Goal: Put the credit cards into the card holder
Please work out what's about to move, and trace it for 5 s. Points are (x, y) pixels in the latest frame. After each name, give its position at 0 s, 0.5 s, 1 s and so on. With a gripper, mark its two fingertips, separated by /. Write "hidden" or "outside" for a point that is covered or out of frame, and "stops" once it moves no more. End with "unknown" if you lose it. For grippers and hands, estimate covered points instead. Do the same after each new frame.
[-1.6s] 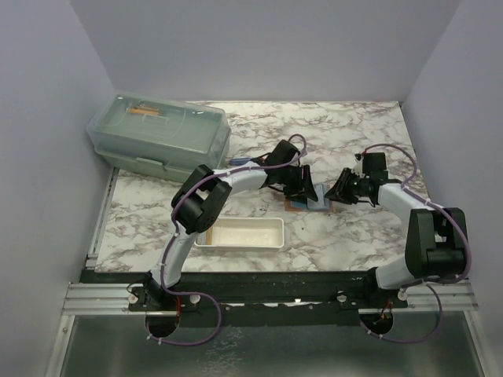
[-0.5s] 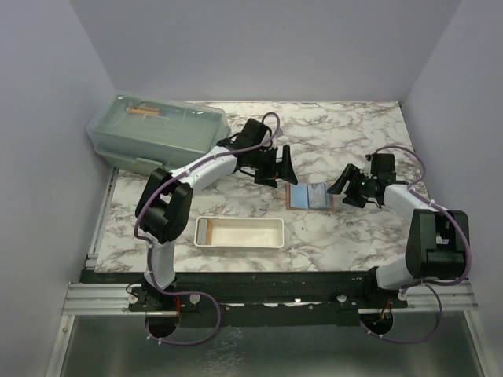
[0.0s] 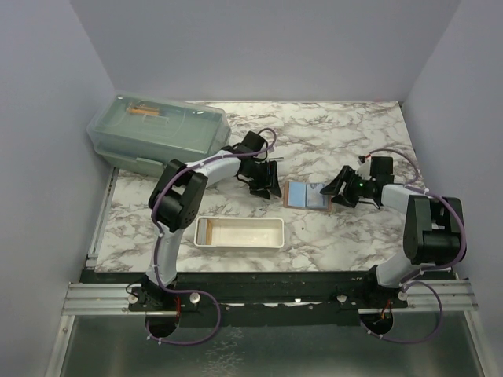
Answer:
brown card holder with blue lining: (307, 196) (306, 195) (306, 194) (305, 194) (305, 194) (303, 192) (292, 185) (277, 177) (277, 174) (277, 173) (282, 177)
robot's left gripper: (271, 198)/(281, 195) (279, 201)/(282, 200) (273, 199)/(286, 197) (298, 178)/(304, 178) (291, 191)/(294, 191) (291, 193)/(295, 192) (283, 192)/(292, 188) (260, 177)/(272, 173) (261, 177)/(267, 176) (266, 180)/(270, 179) (266, 187)/(276, 185)
robot's right gripper: (322, 191)/(331, 199) (317, 185)/(324, 192) (327, 184)/(337, 194) (322, 203)/(329, 210) (321, 202)/(327, 209) (319, 195)/(323, 202) (303, 181)/(308, 186) (283, 183)/(291, 186) (282, 177)/(291, 183) stops

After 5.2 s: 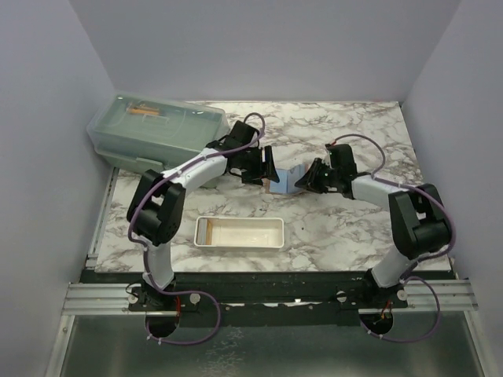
brown card holder with blue lining: (286, 180) (304, 192) stops
robot's left gripper: (263, 183)/(278, 180) (264, 185)/(278, 180) (268, 189)/(281, 184) (266, 191)/(278, 186) (276, 192)/(283, 190) (278, 189)/(285, 187) (280, 186)/(283, 185) (281, 187)/(281, 187) (283, 186)/(283, 186) (293, 187)/(293, 187) (295, 188)/(295, 188)
robot's right gripper: (298, 185)/(301, 186) (317, 194)/(322, 195) (303, 198)/(316, 197) (285, 194)/(303, 194) (287, 194)/(296, 195) (289, 195)/(293, 196) (290, 195)/(294, 196) (295, 187)/(300, 188) (294, 195)/(297, 196) (291, 193)/(295, 195) (303, 189)/(305, 190)

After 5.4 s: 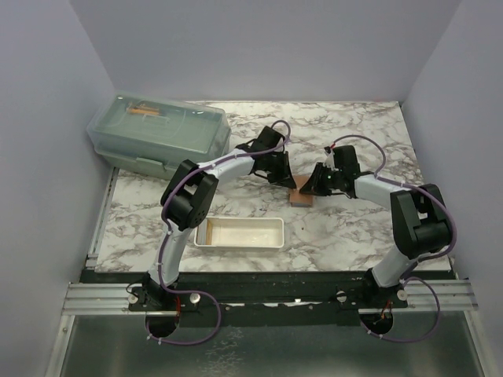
robot's left gripper: (295, 186)/(295, 186) (295, 181)/(295, 181) (296, 181)/(296, 181) (298, 182)/(298, 182) (298, 183)/(299, 183) (286, 179)/(299, 179) (285, 185)/(293, 186) (285, 186)/(291, 187) (286, 185)/(291, 185) (288, 184)/(288, 184) (289, 203)/(289, 203)

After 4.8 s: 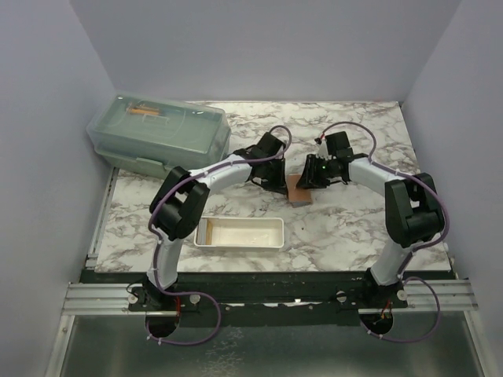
brown card holder with blue lining: (299, 190) (302, 207) (301, 207) (296, 195) stops
robot's left gripper: (287, 193)/(287, 193) (307, 216)/(318, 215) (290, 175)/(304, 172) (285, 200)/(297, 198) (278, 188)/(285, 186) (290, 183)/(290, 182) (289, 187)/(289, 187) (289, 193)/(289, 193) stops
robot's right gripper: (298, 186)/(304, 187) (315, 187)/(330, 194) (311, 218)/(316, 223) (306, 195)/(312, 197) (313, 186)/(320, 188) (313, 189)/(315, 190) (314, 189)/(314, 189) (307, 190)/(307, 190) (308, 190)/(308, 190) (306, 192)/(306, 192) (304, 192)/(304, 192)

